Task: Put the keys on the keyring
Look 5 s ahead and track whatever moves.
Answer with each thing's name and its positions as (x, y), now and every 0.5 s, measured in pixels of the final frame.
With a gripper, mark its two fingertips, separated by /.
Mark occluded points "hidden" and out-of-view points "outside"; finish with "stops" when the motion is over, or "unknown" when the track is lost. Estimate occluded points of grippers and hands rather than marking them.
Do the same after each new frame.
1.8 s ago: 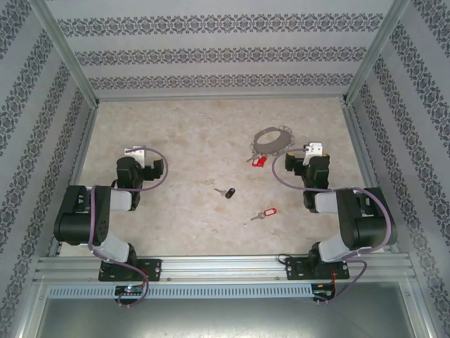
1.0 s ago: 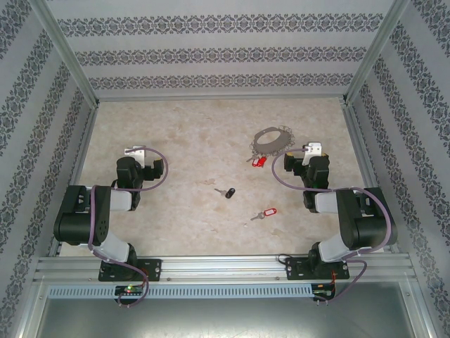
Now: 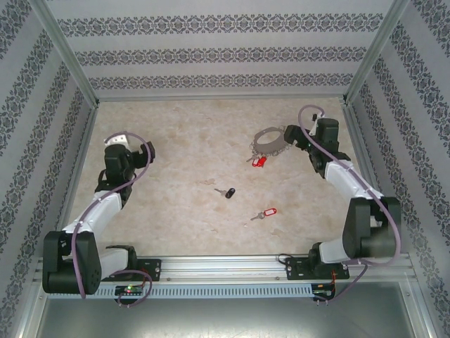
metal keyring plate with red tags: (271, 142) (271, 142) (271, 142) (269, 144) (235, 155) (213, 169) (195, 183) (181, 194) (181, 194) (179, 194) (177, 194)
robot's left gripper: (124, 151)/(147, 144) (140, 161)/(160, 151) (145, 162)/(164, 153) (146, 167)/(164, 158) (144, 170)/(163, 160) (117, 180)/(139, 165) (115, 186)/(136, 171) (148, 189)/(164, 179) (158, 192)/(170, 184) stops
robot's right gripper: (290, 130)/(311, 138) (258, 128)/(274, 134) (247, 133)/(262, 139) (243, 138)/(258, 144) (208, 155)/(223, 159) (172, 171)/(185, 175) (167, 189)/(180, 192) (200, 176)/(210, 180) (193, 180)/(202, 183) (187, 178)/(194, 181) (187, 177)/(191, 178)

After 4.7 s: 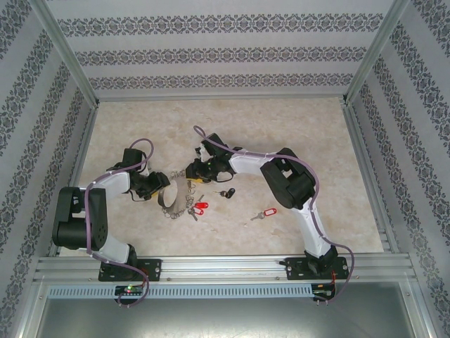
metal keyring plate with red tags: (177, 194) (177, 194) (177, 194) (179, 194) (184, 193) (187, 186) (184, 173) (181, 159) (188, 156) (193, 156) (193, 155)
robot's left gripper: (159, 192)/(169, 185) (159, 192)/(169, 185) (159, 191)/(169, 185) (160, 190)/(170, 183) (157, 185)/(171, 177) (173, 187)/(183, 180) (177, 181)/(177, 181) (170, 145)/(170, 145) (185, 144)/(185, 145) (190, 144)/(191, 144) (191, 144)/(191, 145)
robot's right gripper: (186, 178)/(192, 180) (187, 177)/(193, 178) (188, 179)/(196, 179) (191, 179)/(193, 179) (192, 173)/(193, 173) (193, 170)/(193, 170) (195, 171)/(195, 171) (215, 146)/(226, 147) (236, 157)/(244, 148) (217, 177)/(219, 172) (205, 172)/(206, 169)

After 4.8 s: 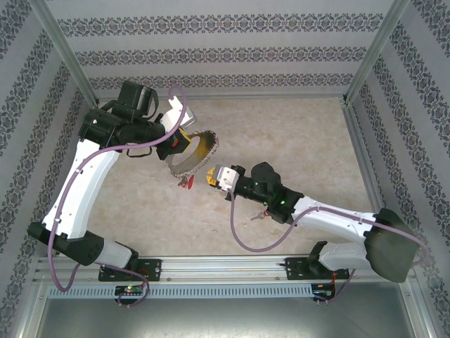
metal keyring plate with red tags: (193, 155) (193, 155) (193, 155) (193, 156) (192, 156) (191, 157) (190, 158) (189, 158) (184, 158) (180, 160) (180, 161)
robot's left gripper: (191, 143)/(191, 144) (191, 144)/(191, 145) (191, 144)/(191, 145) (190, 145)/(190, 146) (189, 146)/(189, 146) (188, 145)/(188, 146) (187, 147)/(187, 147) (186, 147)/(186, 148) (184, 143)/(184, 144) (184, 149)/(184, 150) (184, 151)/(184, 151)
robot's right gripper: (208, 176)/(209, 173) (202, 171)/(204, 168) (202, 170)/(203, 167) (201, 168)/(203, 164) (202, 172)/(204, 167) (204, 168)/(206, 165) (200, 165)/(202, 161) (202, 170)/(204, 166) (203, 171)/(205, 168) (200, 173)/(202, 170) (192, 173)/(194, 169)

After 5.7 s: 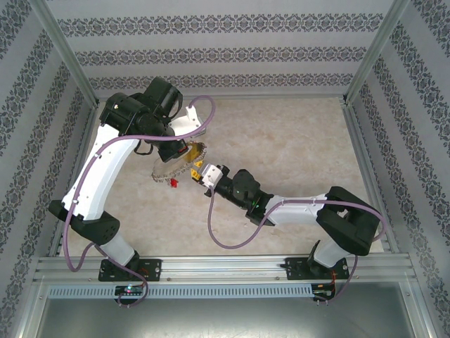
metal keyring plate with red tags: (179, 162) (179, 162) (178, 162) (178, 163) (179, 163) (190, 166) (197, 170) (203, 169) (197, 171) (198, 177) (198, 180)
robot's left gripper: (183, 151)/(183, 151) (183, 151)/(183, 152) (182, 151)/(182, 152) (182, 152)/(182, 153) (180, 152)/(181, 152) (186, 155)/(188, 156) (174, 159)/(184, 161) (158, 158)/(173, 161) (171, 160)/(179, 165) (188, 177)/(191, 188) (191, 176)/(194, 187)
robot's right gripper: (192, 169)/(195, 165) (190, 167)/(192, 164) (190, 167)/(191, 165) (189, 165)/(190, 163) (190, 166)/(190, 166) (208, 169)/(208, 168) (208, 166)/(208, 166) (205, 169)/(205, 169) (200, 172)/(200, 172) stops

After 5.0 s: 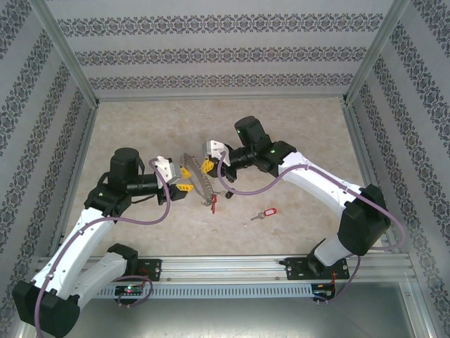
metal keyring plate with red tags: (198, 180) (198, 177) (198, 178) (200, 180) (203, 184) (201, 196) (200, 193) (202, 192) stops
robot's left gripper: (191, 176)/(193, 187) (196, 173)/(198, 182) (196, 169)/(199, 178) (197, 168)/(199, 175) (200, 173)/(200, 175) (196, 186)/(199, 196) (197, 183)/(200, 192) (199, 181)/(202, 188) (201, 182)/(202, 187) (203, 183)/(203, 185) (204, 184)/(205, 184)
robot's right gripper: (202, 171)/(202, 171) (201, 172)/(201, 172) (201, 172)/(201, 172) (200, 173)/(200, 173) (202, 175)/(202, 175) (205, 190)/(205, 190) (204, 184)/(204, 184) stops

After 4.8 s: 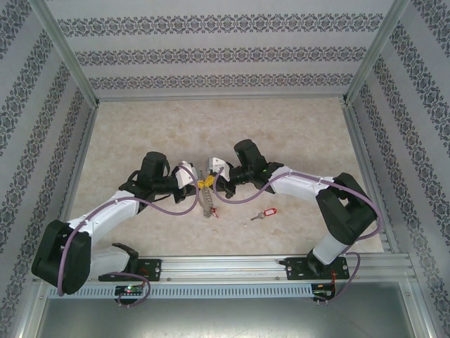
robot's right gripper: (205, 185)/(205, 185) (207, 185)/(207, 184) (207, 185)/(207, 182) (208, 184)/(209, 181) (209, 183)/(209, 183) (209, 183)/(209, 183) (209, 184)/(210, 180) (239, 166)/(243, 164) (261, 206)/(270, 207) (255, 207)/(265, 207) (256, 211)/(264, 211)

